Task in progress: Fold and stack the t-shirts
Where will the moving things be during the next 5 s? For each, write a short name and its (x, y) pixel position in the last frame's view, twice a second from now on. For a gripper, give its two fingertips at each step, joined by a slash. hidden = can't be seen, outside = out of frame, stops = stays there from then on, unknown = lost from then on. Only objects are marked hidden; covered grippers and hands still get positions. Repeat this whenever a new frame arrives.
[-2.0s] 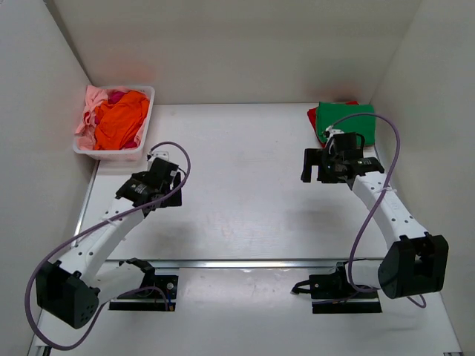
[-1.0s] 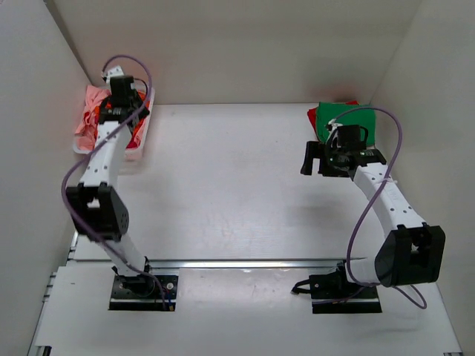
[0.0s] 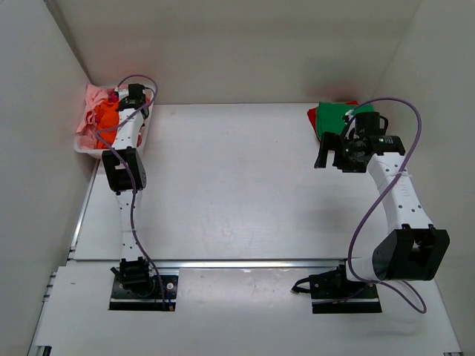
orange t-shirt: (119, 122) (114, 115) (130, 63) (184, 183) (193, 213) (193, 214) (199, 209) (215, 200) (226, 200) (218, 194) (210, 184)
robot's left gripper: (126, 133)/(126, 133) (107, 105)/(107, 105) (145, 49)/(145, 49) (171, 169)/(185, 160) (175, 184)/(189, 177) (144, 223)/(157, 216) (142, 221)/(155, 214) (157, 224)/(170, 219) (188, 208)/(202, 203) (177, 175)/(178, 175) (163, 184)/(174, 177)
robot's right gripper: (316, 166)/(343, 170) (311, 169)/(338, 174) (318, 172)/(344, 178) (320, 179)/(346, 184) (285, 185)/(309, 185) (244, 222)/(259, 221) (225, 230)/(233, 230) (274, 193)/(276, 193) (270, 210)/(271, 210) (277, 206)/(281, 206) (270, 204)/(277, 204)

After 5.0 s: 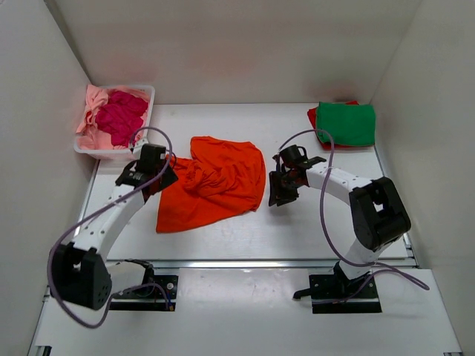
orange t-shirt: (210, 184) (210, 184) (211, 183) (212, 180) (214, 175) (212, 173) (210, 170) (208, 170) (207, 170) (211, 168) (229, 180)
robot's left gripper: (163, 184)/(174, 177) (150, 237)/(163, 230) (150, 234)/(161, 227) (161, 214)/(161, 214) (154, 180)/(154, 180) (149, 165)/(149, 165) (138, 146)/(138, 146) (135, 143)/(135, 143) (133, 142)/(133, 142) (139, 142)/(139, 142) (149, 156)/(149, 156)
robot's right gripper: (270, 204)/(277, 204) (259, 206)/(267, 206) (260, 206)/(268, 205) (257, 208)/(268, 207) (248, 207)/(254, 208) (245, 208)/(253, 208) (246, 207)/(254, 208) (242, 207)/(252, 208) (252, 208)/(254, 207) (289, 172)/(291, 172) (298, 215)/(307, 217)

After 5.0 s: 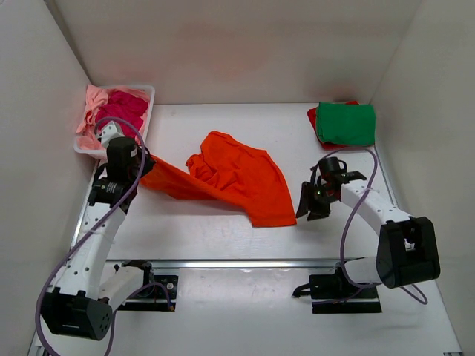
orange t-shirt: (229, 179) (231, 182) (222, 157) (211, 124) (247, 120) (252, 165) (246, 209) (243, 199) (241, 192) stops
robot's left gripper: (149, 156)/(149, 156) (153, 167)/(153, 167) (148, 165)/(148, 165) (134, 75)/(134, 75) (127, 85)/(127, 85) (71, 124)/(71, 124) (142, 136)/(142, 136) (169, 133)/(173, 132) (152, 133)/(163, 127) (147, 194)/(160, 189) (158, 212)/(173, 206)
robot's right gripper: (298, 215)/(308, 217) (278, 222)/(299, 226) (285, 218)/(287, 218) (326, 79)/(328, 80) (366, 74)/(369, 74) (429, 95)/(433, 94) (335, 95)/(337, 94) (293, 103)/(295, 103) (300, 102)/(318, 101) (298, 185)/(312, 185) (291, 209)/(303, 210)

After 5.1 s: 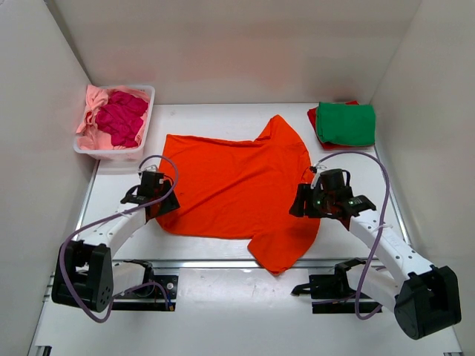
orange t-shirt: (241, 192) (241, 192) (241, 192) (242, 191) (242, 191) (243, 181) (243, 137) (244, 99) (250, 96) (247, 107) (241, 91)
robot's left gripper: (161, 211)/(176, 205) (170, 215)/(182, 211) (168, 203)/(168, 203) (163, 197)/(163, 197) (162, 198)/(162, 198) (162, 192)/(162, 192) (143, 83)/(143, 83) (123, 30)/(123, 30) (104, 5)/(104, 5) (144, 46)/(144, 46) (136, 31)/(136, 31)
robot's right gripper: (290, 211)/(302, 212) (289, 218)/(300, 218) (282, 228)/(291, 226) (268, 265)/(278, 259) (273, 276)/(284, 268) (282, 229)/(284, 228) (311, 97)/(314, 96) (369, 29)/(372, 29) outside (326, 25)/(328, 25) (336, 10)/(338, 9)

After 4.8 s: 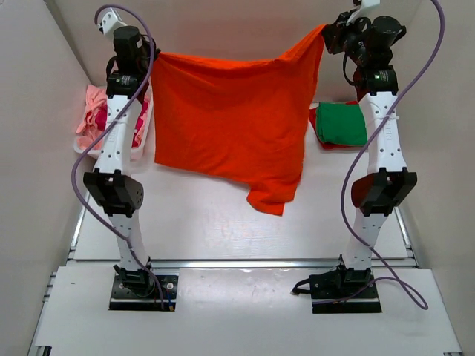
orange t-shirt: (237, 119) (246, 54) (234, 132) (226, 190) (225, 192) (223, 189) stops
robot's left gripper: (149, 43)/(149, 43) (129, 24)/(129, 24) (157, 145)/(157, 145) (144, 204)/(144, 204) (144, 213)/(144, 213) (135, 219)/(135, 219) (132, 223)/(132, 223) (132, 218)/(132, 218) (132, 215)/(132, 215) (129, 213)/(138, 204) (132, 210)/(143, 201)
robot's right gripper: (322, 27)/(324, 26) (355, 4)/(358, 3) (307, 124)/(309, 123) (296, 211)/(298, 211) (291, 220)/(293, 220) (284, 194)/(285, 193) (277, 184)/(278, 184) (278, 179)/(279, 179) (279, 177)/(280, 176) (280, 175)/(286, 172) (292, 189)/(299, 186)

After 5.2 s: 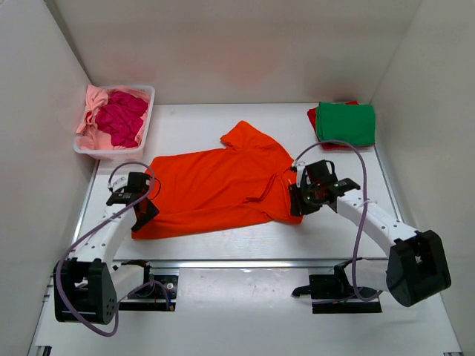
orange t-shirt: (220, 186) (220, 186) (220, 186) (224, 187) (229, 188) stops
robot's left gripper: (140, 226)/(151, 217) (141, 241)/(151, 232) (147, 242)/(147, 242) (147, 241)/(147, 241) (147, 241)/(147, 241) (147, 241)/(147, 241) (153, 230)/(158, 225) (153, 248)/(162, 239) (153, 242)/(153, 242) (147, 237)/(147, 237) (146, 236)/(146, 236)
robot's right gripper: (291, 213)/(297, 211) (291, 220)/(297, 218) (290, 221)/(297, 218) (300, 219)/(302, 219) (317, 211)/(319, 211) (322, 211)/(323, 210) (319, 212)/(321, 211) (318, 212)/(320, 211) (319, 212)/(321, 212) (324, 213)/(327, 212) (313, 214)/(319, 213)

